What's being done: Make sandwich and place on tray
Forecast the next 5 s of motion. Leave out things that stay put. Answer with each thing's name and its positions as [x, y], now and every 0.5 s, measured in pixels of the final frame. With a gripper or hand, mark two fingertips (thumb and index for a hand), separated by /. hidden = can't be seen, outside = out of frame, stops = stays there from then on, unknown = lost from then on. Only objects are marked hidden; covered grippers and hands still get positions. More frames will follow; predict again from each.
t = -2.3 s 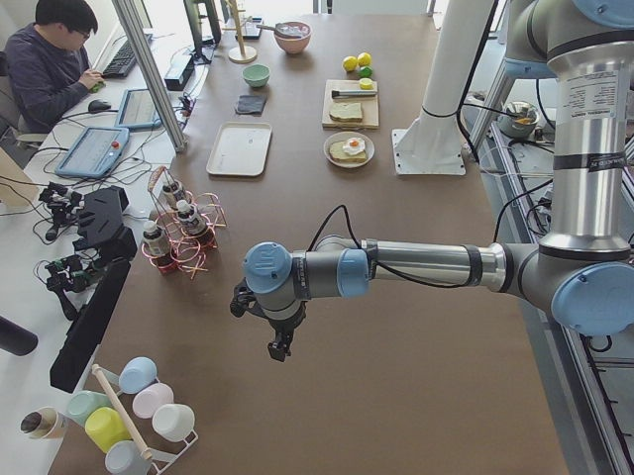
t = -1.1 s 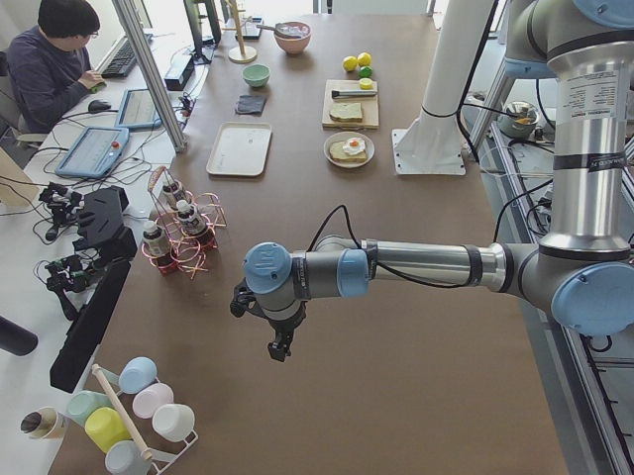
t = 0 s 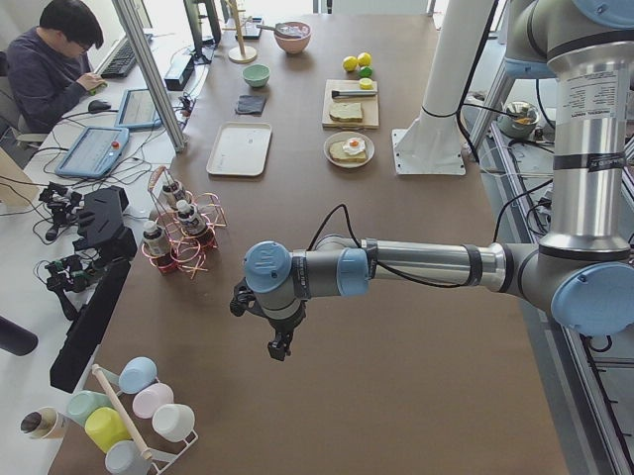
hand on the left: [99, 76]/[105, 81] [99, 76]/[105, 81] [99, 76]/[105, 81] [95, 69]/[101, 75] [86, 57]/[93, 63] [92, 55]/[99, 61] [97, 53]/[104, 59] [64, 30]/[66, 28] [57, 31]/[60, 29] outside outside
hand on the right: [95, 73]/[101, 76] [88, 73]/[94, 77] [81, 73]/[87, 77] [79, 75]/[87, 79] [83, 79]/[91, 82] [86, 78]/[93, 81] [89, 76]/[95, 80] [75, 68]/[85, 73] [64, 32]/[67, 24] [63, 34]/[66, 27] [62, 38]/[66, 30]
robot's left gripper: [287, 352]/[301, 318] [291, 354]/[305, 320] [294, 355]/[307, 321] [290, 348]/[304, 314] [275, 306]/[292, 275] [252, 255]/[271, 228] [257, 216]/[271, 192] [286, 181]/[293, 158] [302, 165]/[307, 143] stops
robot's right gripper: [331, 17]/[332, 8] [331, 17]/[332, 9] [331, 17]/[332, 8] [330, 16]/[331, 8] [323, 12]/[322, 3] [321, 15]/[319, 8] [317, 30]/[317, 23] [316, 55]/[318, 49] [333, 80]/[336, 74] [348, 95]/[349, 87] [355, 103]/[355, 97]

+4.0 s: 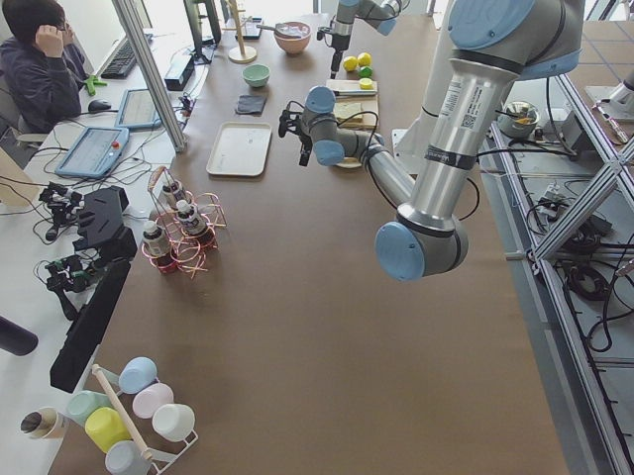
robot's right gripper: [333, 81]/[336, 74] [348, 95]/[349, 87] [356, 103]/[356, 97] [356, 108]/[355, 103] [356, 109]/[356, 105] [356, 109]/[356, 109] [353, 102]/[353, 101] [351, 104]/[351, 104] [354, 121]/[354, 121] [355, 135]/[355, 134] [357, 137]/[357, 137]

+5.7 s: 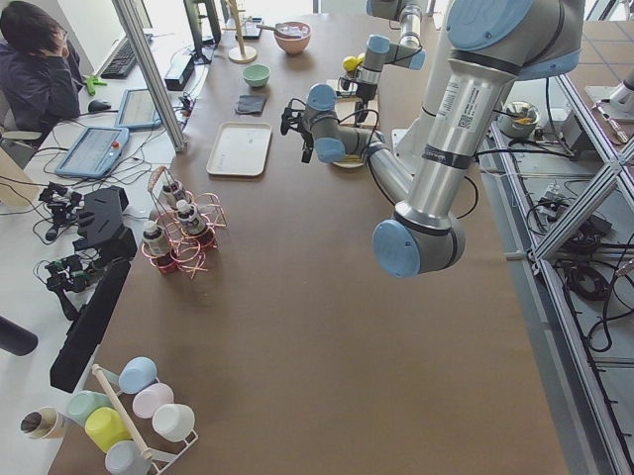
plain bread slice: hidden hidden hidden hidden hidden [348, 143] [342, 139] [335, 134] [300, 131] [262, 128] [240, 128]
round white plate: [349, 149] [349, 149] [349, 149] [349, 149] [349, 149] [349, 149] [343, 145] [336, 140] [301, 136] [263, 133] [242, 133]
bread slice with fried egg: [349, 149] hidden hidden hidden hidden [349, 149] [343, 145] [336, 140] [301, 137] [263, 133] [242, 134]
robot's left gripper: [304, 161]/[309, 140] [307, 161]/[311, 139] [315, 166]/[317, 144] [338, 170]/[338, 150] [348, 174]/[347, 156] [351, 172]/[350, 162] [352, 168]/[352, 166] [338, 160]/[338, 159] [296, 152]/[296, 151] [256, 144]/[256, 143] [235, 152]/[235, 151]
robot's right gripper: [356, 133]/[356, 132] [355, 127]/[352, 121] [332, 99]/[332, 92] [309, 60]/[309, 50] [303, 38]/[300, 27] [302, 35]/[299, 24] stops

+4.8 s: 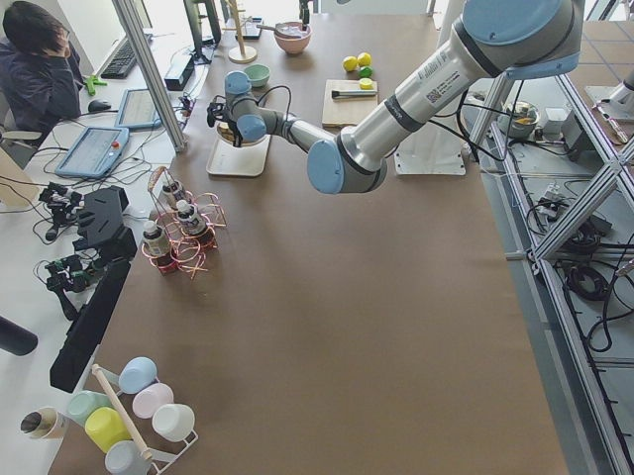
robot's left gripper: [241, 148]/[241, 147] [235, 149]/[235, 148] [235, 149]/[237, 143] [238, 156]/[244, 136] [254, 157]/[261, 135] [246, 188]/[257, 165] [240, 255]/[256, 230] [275, 332]/[291, 301] [302, 369]/[316, 334] [308, 380]/[320, 344] [308, 381]/[320, 345]
robot's right gripper: [306, 33]/[303, 22] [305, 33]/[302, 22] [305, 33]/[302, 22] [306, 32]/[303, 21] [308, 22]/[307, 11] [318, 10]/[316, 0] [325, 6]/outside [330, 6]/outside [333, 6]/outside stops

